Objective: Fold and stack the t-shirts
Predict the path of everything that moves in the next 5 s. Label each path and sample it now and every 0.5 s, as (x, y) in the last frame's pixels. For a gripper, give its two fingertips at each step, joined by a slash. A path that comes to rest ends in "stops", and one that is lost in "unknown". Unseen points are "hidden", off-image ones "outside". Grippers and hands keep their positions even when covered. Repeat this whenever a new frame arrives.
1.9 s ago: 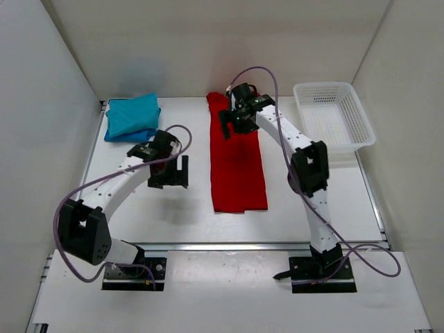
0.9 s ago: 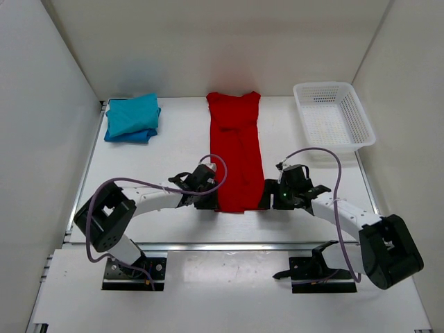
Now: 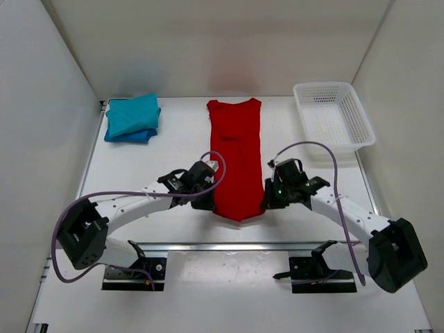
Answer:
red t-shirt: (237, 159) (237, 143) (238, 140) (238, 137) (239, 136) (239, 136) (239, 136) (239, 136) (239, 136) (235, 157) (230, 169)
robot's left gripper: (214, 208)/(214, 208) (217, 158)/(217, 158) (214, 143)/(214, 143) (208, 139)/(227, 135) (190, 161)/(210, 157) (175, 173)/(196, 168) (181, 174)/(202, 171) (208, 172)/(221, 171) (219, 170)/(221, 170) (208, 191)/(210, 191) (201, 185)/(202, 185)
robot's right gripper: (261, 208)/(261, 208) (263, 151)/(263, 151) (260, 139)/(260, 139) (258, 129)/(266, 130) (247, 145)/(261, 145) (227, 139)/(238, 138) (234, 121)/(247, 120) (265, 166)/(275, 167) (261, 166)/(267, 167) (263, 187)/(263, 187) (263, 176)/(263, 176)

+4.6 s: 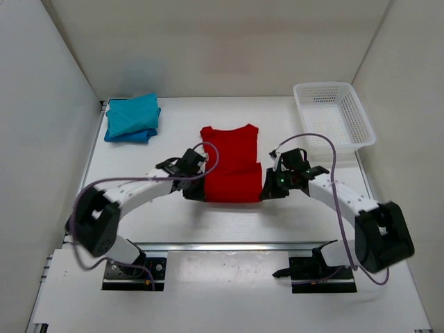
red t-shirt: (232, 165) (230, 170) (227, 167) (224, 163) (224, 163) (224, 163) (222, 161) (211, 151) (184, 129) (159, 108) (151, 98)
robot's left gripper: (203, 199)/(204, 199) (201, 177)/(202, 176) (194, 162)/(195, 162) (179, 155)/(198, 147) (181, 165)/(200, 158) (189, 167)/(207, 161) (203, 163)/(204, 162) (194, 137)/(196, 137) (176, 107)/(177, 107) (154, 93)/(155, 93) (141, 82)/(142, 82)
robot's right gripper: (261, 198)/(261, 198) (262, 162)/(262, 162) (250, 144)/(250, 144) (245, 131)/(250, 132) (245, 143)/(256, 144) (240, 159)/(251, 160) (237, 160)/(246, 161) (252, 154)/(261, 155) (270, 162)/(279, 164) (272, 166)/(281, 169) (271, 170)/(280, 173)

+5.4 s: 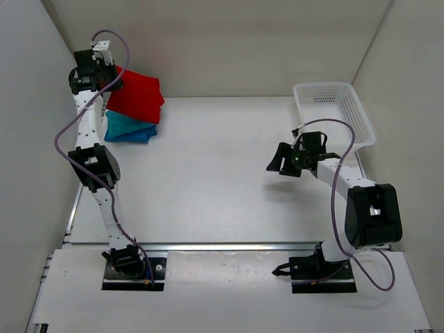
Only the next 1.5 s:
red t-shirt: (135, 96) (135, 108) stops
robot's left gripper: (120, 82)/(121, 82) (114, 107)/(116, 107) (95, 103)/(114, 95) (149, 138)/(171, 131)
robot's right gripper: (268, 169)/(278, 172) (262, 165)/(272, 168) (261, 164)/(273, 167) (279, 169)/(300, 175)

